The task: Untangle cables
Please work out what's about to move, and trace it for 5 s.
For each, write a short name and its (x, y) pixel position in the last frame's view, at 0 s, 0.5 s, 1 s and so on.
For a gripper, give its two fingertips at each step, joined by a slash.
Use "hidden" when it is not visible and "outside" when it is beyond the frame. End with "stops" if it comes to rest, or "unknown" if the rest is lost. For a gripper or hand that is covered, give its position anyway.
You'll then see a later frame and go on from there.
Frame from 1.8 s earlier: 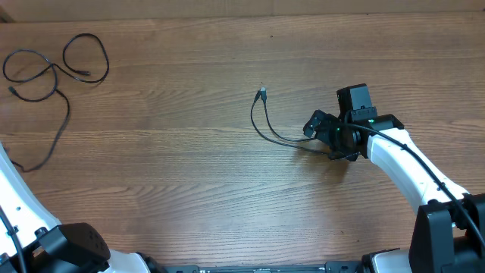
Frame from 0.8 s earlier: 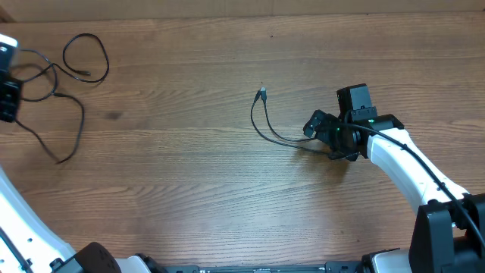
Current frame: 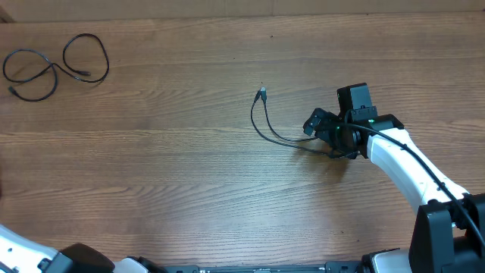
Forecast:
black cable: hidden (28, 162) (36, 151) (37, 148) stops
robot's left gripper: outside outside outside/(1, 135) outside (66, 92)/(91, 65) (192, 79)/(225, 71) (264, 133)/(295, 120) (265, 145)/(294, 127) (256, 128)/(284, 108) (275, 153)/(299, 130) (283, 158)/(293, 142)
robot's right gripper: (307, 126)/(336, 143) (307, 126)/(336, 143) (308, 126)/(337, 142) (308, 126)/(337, 142) (308, 125)/(337, 142) (331, 119)/(360, 141) (366, 129)/(392, 157) (365, 132)/(393, 160) stops

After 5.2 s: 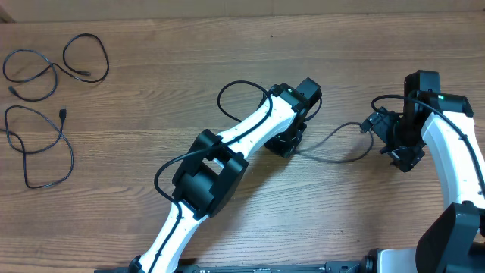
thin black USB cable: (313, 135) (261, 144) (163, 123) (140, 122) stops
robot's left gripper: (286, 152)/(287, 151) (221, 142)/(221, 142) (125, 100)/(125, 100) (77, 112)/(103, 91) (65, 111)/(98, 82) (51, 161)/(83, 120) (97, 240)/(121, 202) (110, 247)/(128, 209) (118, 222)/(140, 197) (131, 170)/(162, 162) (138, 158)/(172, 156)
robot's right gripper: (365, 133)/(392, 161) (364, 132)/(392, 160) (365, 126)/(392, 153) stops

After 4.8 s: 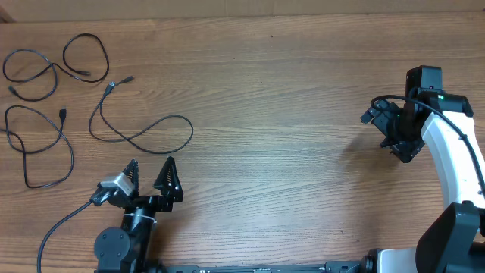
robot's left gripper: (137, 161)/(170, 157) (143, 161)/(179, 160) (144, 159)/(183, 162) stops
robot's right gripper: (366, 122)/(392, 150) (366, 122)/(392, 150) (365, 122)/(392, 150) (365, 122)/(392, 150) (365, 122)/(392, 150) (365, 122)/(392, 150) (365, 122)/(392, 150) (365, 122)/(392, 150) (368, 119)/(395, 148) (380, 110)/(410, 130) (371, 141)/(405, 145)

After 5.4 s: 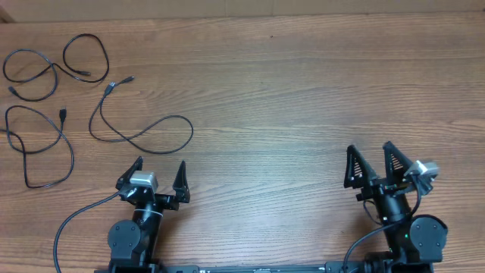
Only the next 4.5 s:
robot's right gripper: (353, 147)/(385, 143) (345, 152)/(377, 149) (336, 157)/(374, 149) (337, 157)/(377, 148) (347, 154)/(388, 149) stops

